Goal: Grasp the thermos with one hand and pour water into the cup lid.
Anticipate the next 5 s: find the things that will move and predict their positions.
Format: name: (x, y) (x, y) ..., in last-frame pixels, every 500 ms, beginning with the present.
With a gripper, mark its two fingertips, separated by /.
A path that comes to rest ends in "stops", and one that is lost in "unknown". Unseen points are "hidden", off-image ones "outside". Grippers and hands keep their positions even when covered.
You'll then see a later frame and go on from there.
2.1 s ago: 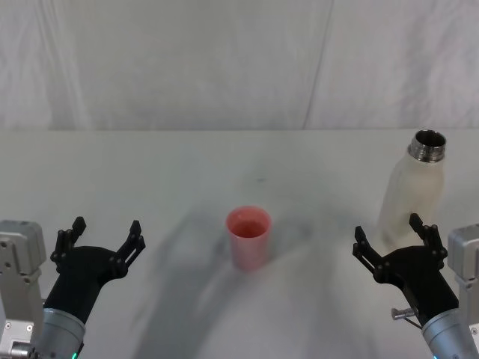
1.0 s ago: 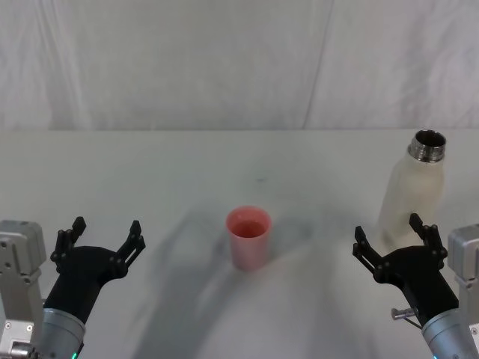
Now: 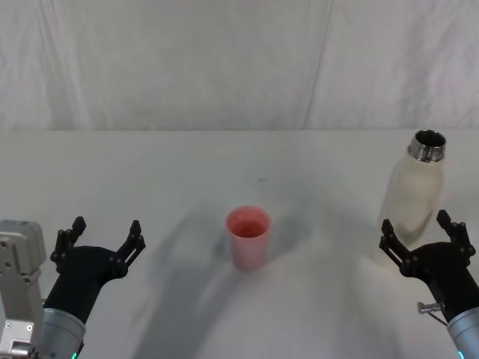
cream thermos bottle: (410, 201) (410, 201) (410, 201) (408, 200) (403, 198) (400, 195) (398, 194) (399, 194) (403, 185) (398, 159) (380, 138)
robot's right gripper: (387, 221)/(439, 214) (390, 217)/(441, 212) (388, 212)/(438, 206) (384, 206)/(433, 201) (378, 201)/(425, 195) (372, 197)/(418, 189) (369, 195)/(414, 187) (371, 194)/(414, 188) (376, 185)/(420, 179) (368, 163)/(412, 149) (352, 144)/(395, 119)

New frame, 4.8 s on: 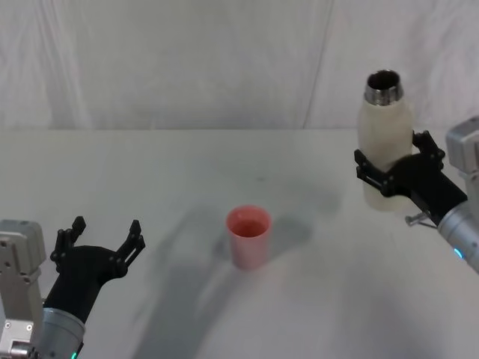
cream thermos bottle: (385, 142) (371, 132) (358, 143) (347, 154) (337, 160) (331, 169) (330, 176) (329, 181) (326, 186) (326, 183) (323, 179)
robot's right gripper: (357, 151)/(400, 130) (344, 147)/(384, 117) (334, 158)/(370, 125) (324, 172)/(355, 133) (317, 178)/(342, 137) (315, 185)/(336, 143) (315, 198)/(334, 156) (314, 201)/(331, 159) (312, 205)/(325, 163) (314, 203)/(323, 161) (313, 200)/(320, 157)

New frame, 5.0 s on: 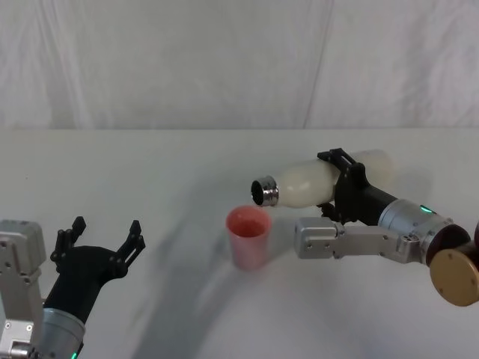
cream thermos bottle: (323, 179) (322, 176) (320, 173) (320, 173) (319, 173) (320, 172) (321, 171) (322, 169) (322, 167) (322, 165) (321, 163)
robot's right gripper: (313, 200)/(320, 157) (312, 196)/(317, 154) (310, 192)/(314, 151) (312, 194)/(315, 152) (312, 193)/(314, 152) (312, 192)/(314, 151) (313, 191)/(314, 150) (314, 189)/(315, 148) (314, 188)/(315, 147) (314, 184)/(314, 142) (313, 182)/(313, 140)

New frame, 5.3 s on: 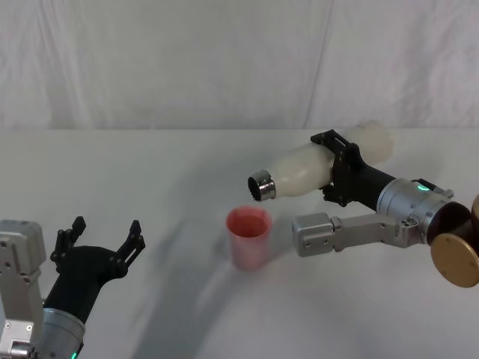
cream thermos bottle: (320, 162) (318, 160) (319, 159) (319, 158) (320, 157) (328, 145) (343, 130) (362, 125) (382, 126) (399, 143) (400, 164)
robot's right gripper: (313, 182)/(313, 140) (311, 181)/(310, 139) (311, 180)/(310, 139) (311, 181)/(311, 139) (309, 178)/(315, 135) (308, 165)/(329, 121) (316, 144)/(350, 106) (330, 136)/(370, 105) (353, 137)/(395, 114) (371, 152)/(413, 135) (372, 169)/(414, 155)

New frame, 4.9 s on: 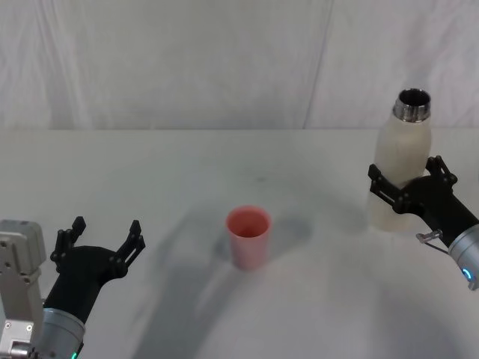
cream thermos bottle: (400, 161) (400, 177) (396, 180) (393, 183) stops
robot's right gripper: (372, 167)/(414, 153) (371, 180)/(412, 168) (370, 183)/(410, 172) (366, 186)/(406, 175) (364, 187)/(404, 176) (364, 187)/(404, 176) (364, 187)/(405, 176) (364, 187)/(405, 176) (363, 187)/(405, 176) (367, 186)/(409, 175) (369, 187)/(412, 177)

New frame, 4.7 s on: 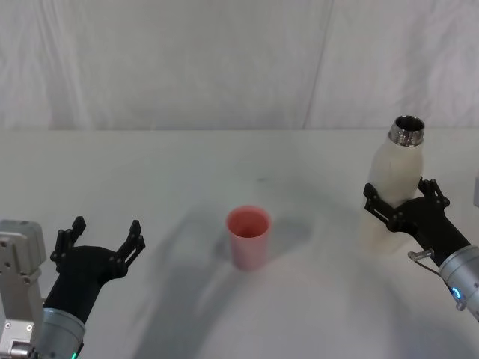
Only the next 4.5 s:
robot's right gripper: (367, 186)/(409, 175) (370, 189)/(413, 179) (374, 195)/(417, 185) (381, 204)/(425, 195) (382, 216)/(427, 205) (360, 225)/(404, 211) (353, 234)/(397, 219) stops

